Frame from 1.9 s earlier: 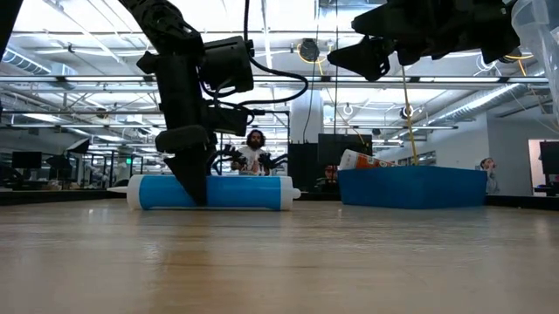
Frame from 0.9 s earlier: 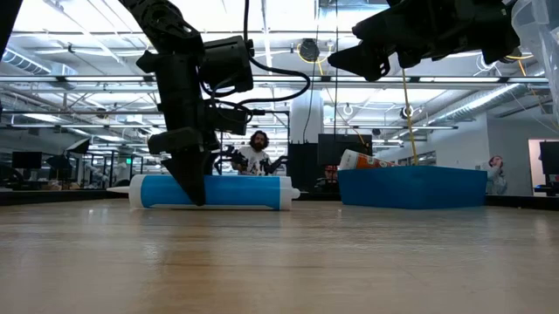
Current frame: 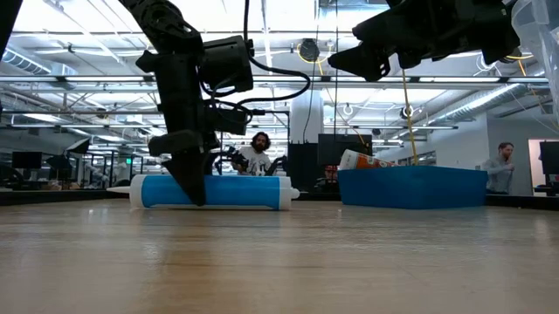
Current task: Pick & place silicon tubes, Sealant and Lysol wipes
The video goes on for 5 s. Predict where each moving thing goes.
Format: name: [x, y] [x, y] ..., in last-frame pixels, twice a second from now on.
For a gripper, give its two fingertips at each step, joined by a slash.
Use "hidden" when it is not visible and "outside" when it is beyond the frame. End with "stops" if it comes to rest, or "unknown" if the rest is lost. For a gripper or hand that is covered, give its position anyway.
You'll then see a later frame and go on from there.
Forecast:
blue silicone tube: [212, 193] [229, 103] [242, 31] [244, 29] [244, 29] [244, 31] [244, 32] [244, 33] [243, 36] [249, 37] [278, 24]
robot's left gripper: [211, 199]/[205, 204] [228, 111]/[223, 112] [259, 31]/[246, 21] [259, 32]/[246, 22] [260, 39]/[250, 30] [259, 43]/[248, 34] [259, 42]/[249, 33] [259, 45]/[249, 36] [258, 47]/[249, 38] [258, 51]/[250, 42] [256, 52]/[245, 35]
robot's right gripper: [352, 35]/[334, 60] [336, 54]/[335, 69] [334, 60]/[338, 72] [319, 32]/[321, 52] [285, 7]/[287, 29] outside outside/[266, 10] [252, 2]/[254, 22] [251, 13]/[253, 27] [251, 18]/[253, 26] [251, 26]/[253, 34]

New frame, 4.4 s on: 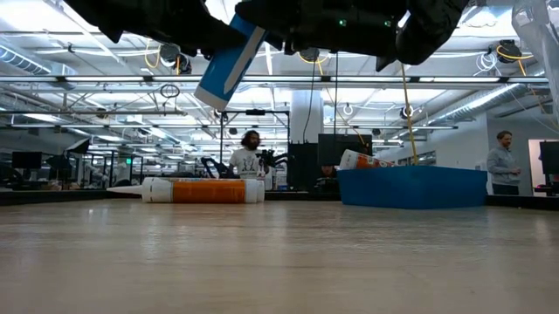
blue silicone tube: [243, 39] [272, 26] [301, 14] [324, 3] hidden hidden hidden hidden hidden hidden hidden
robot's left gripper: [258, 50]/[250, 41] [259, 54]/[250, 39] [228, 41]/[221, 27] [227, 38]/[221, 23] stops
robot's right gripper: [251, 17]/[253, 26] [251, 25]/[253, 33] outside/[266, 10] outside outside outside outside outside outside outside outside

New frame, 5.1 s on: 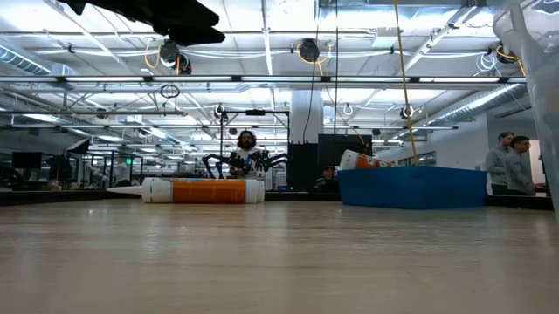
robot's left gripper: [227, 38]/[222, 22] [227, 38]/[222, 22] [227, 38]/[222, 22] [227, 38]/[222, 22] [233, 8]/outside [233, 7]/outside [201, 69]/[217, 64] [179, 116]/[203, 116] [190, 164]/[204, 165] [191, 194]/[199, 200] [184, 204]/[192, 207]
robot's right gripper: outside outside outside [388, 26]/[396, 40] [369, 27]/[365, 46] [366, 34]/[362, 47] [365, 44]/[360, 55] stops

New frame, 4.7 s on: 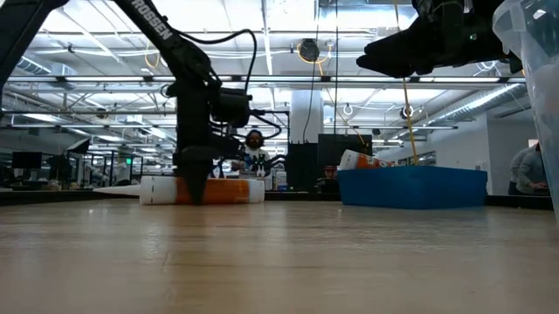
orange and white sealant tube: [195, 191] [202, 191] [211, 189] [231, 173] [249, 107] [256, 81] [255, 81] [254, 82] [257, 81] [289, 72] [347, 80]
robot's left gripper: [187, 202]/[194, 204] [180, 208]/[188, 212] [194, 213]/[196, 216] [211, 193]/[208, 200] [250, 110]/[247, 112] [250, 106]/[248, 107] [249, 107]/[246, 108] [249, 109]/[247, 109] [250, 108]/[247, 109] [240, 61]/[234, 53] [230, 63]/[224, 56]
robot's right gripper: [366, 47]/[360, 58] [366, 47]/[360, 57] [366, 47]/[360, 59] [365, 46]/[360, 60] [361, 42]/[358, 56] [333, 54]/[337, 63] [304, 50]/[307, 59] [298, 56]/[301, 63] [298, 51]/[299, 56] [315, 38]/[320, 42] [375, 40]/[384, 43]

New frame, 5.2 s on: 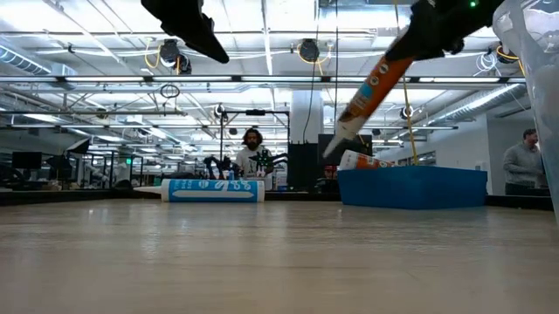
orange and white sealant tube: [373, 90] [394, 109] [376, 80] [393, 91] [411, 101] [427, 113] [430, 136] [413, 151] [396, 166] stops
robot's left gripper: [230, 63]/[224, 57] [229, 64]/[224, 57] [229, 64]/[224, 57] [228, 64]/[223, 58] [229, 64]/[224, 57] [229, 64]/[223, 58] [229, 64]/[223, 58] [229, 64]/[224, 58] [229, 64]/[224, 58] [215, 84]/[214, 79] [189, 154]/[200, 158]
robot's right gripper: [389, 51]/[398, 53] [403, 72]/[412, 75] [398, 38]/[405, 45] [418, 3]/[423, 10] [424, 63]/[430, 59] [413, 88]/[417, 78] [413, 112]/[418, 100] [415, 128]/[424, 110] [391, 132]/[403, 120] [321, 43]/[320, 62] [329, 16]/[318, 40]

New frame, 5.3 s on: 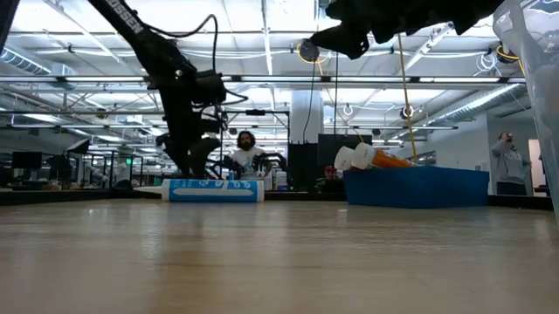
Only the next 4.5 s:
blue silicone tube: [212, 190] [226, 191] [239, 192] [244, 153] [248, 101] [245, 104] [247, 104] [250, 99] [261, 72] [272, 46]
robot's left gripper: [189, 176]/[202, 181] [196, 198]/[198, 198] [199, 215]/[199, 219] [212, 154]/[209, 158] [214, 120]/[210, 124] [212, 119]/[208, 123] [214, 117]/[209, 121] [218, 114]/[213, 117] [231, 82]/[218, 72] [217, 11]/outside
robot's right gripper: [330, 16]/[318, 39] [330, 16]/[318, 40] [331, 21]/[319, 44] [342, 50]/[331, 73] [301, 66]/[303, 70] [298, 77]/[300, 72] [291, 127]/[286, 112] [290, 127]/[288, 118] [298, 122]/[296, 116] [307, 84]/[306, 85]

